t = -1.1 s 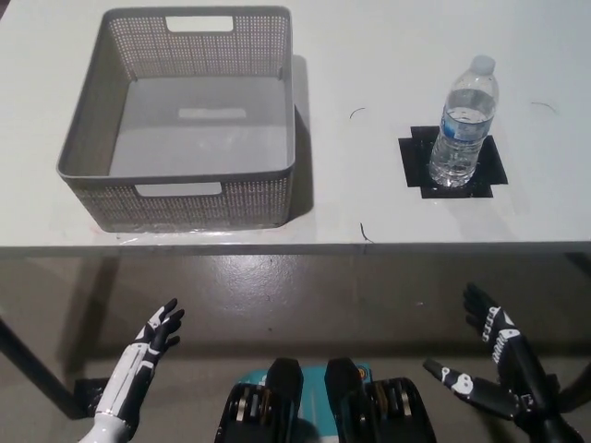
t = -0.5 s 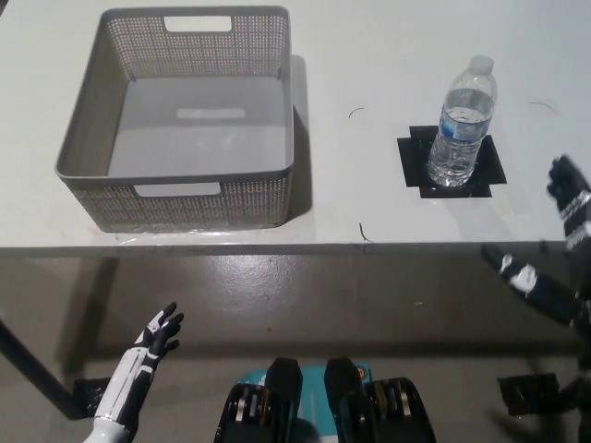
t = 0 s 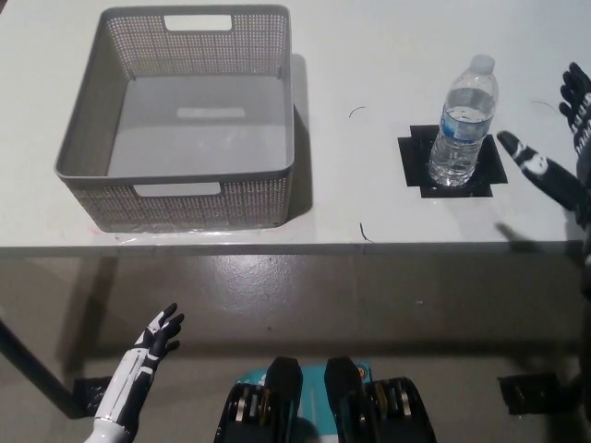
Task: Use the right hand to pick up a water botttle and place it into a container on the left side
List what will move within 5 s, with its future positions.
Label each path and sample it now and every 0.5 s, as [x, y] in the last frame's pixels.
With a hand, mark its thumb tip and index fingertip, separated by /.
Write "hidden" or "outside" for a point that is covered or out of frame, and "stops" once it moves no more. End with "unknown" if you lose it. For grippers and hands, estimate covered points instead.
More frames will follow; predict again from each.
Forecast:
clear plastic water bottle: [464, 125] [464, 125] [452, 122] [433, 114] [398, 80] [313, 15] [236, 12] [245, 47] [251, 70] [215, 109] [192, 131]
left robot hand: [175, 305]/[183, 316] [175, 305]/[183, 316] [176, 305]/[183, 317] [176, 305]/[184, 316] [177, 303]/[184, 315] [178, 302]/[186, 314] [181, 298]/[189, 309] [184, 287]/[192, 298] [188, 281]/[195, 292] [192, 277]/[198, 289] [194, 276]/[200, 288]
right robot hand: [500, 135]/[573, 65] [461, 116]/[523, 67] [426, 128]/[477, 93] [410, 136]/[448, 113] [376, 93]/[411, 82] [288, 18]/[332, 14] [212, 18]/[254, 2] [228, 66]/[263, 32] [230, 86]/[267, 38] [216, 90]/[254, 25] [231, 74]/[277, 8]

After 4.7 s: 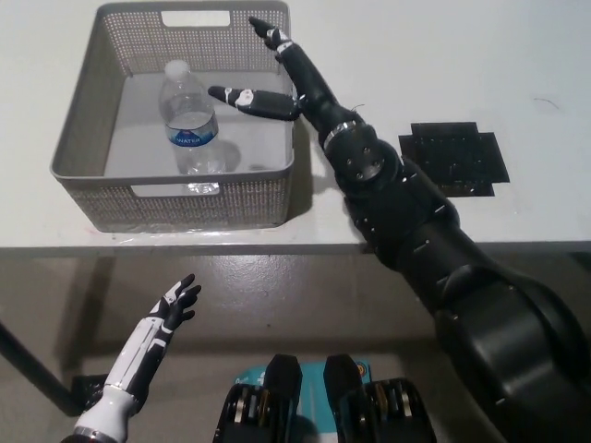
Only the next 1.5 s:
left robot hand: [193, 275]/[199, 287] [194, 277]/[200, 289] [191, 285]/[198, 297] [189, 292]/[196, 304]
right robot hand: [210, 90]/[250, 19] [245, 63]/[295, 0] [341, 184]/[390, 107] [417, 281]/[467, 193]

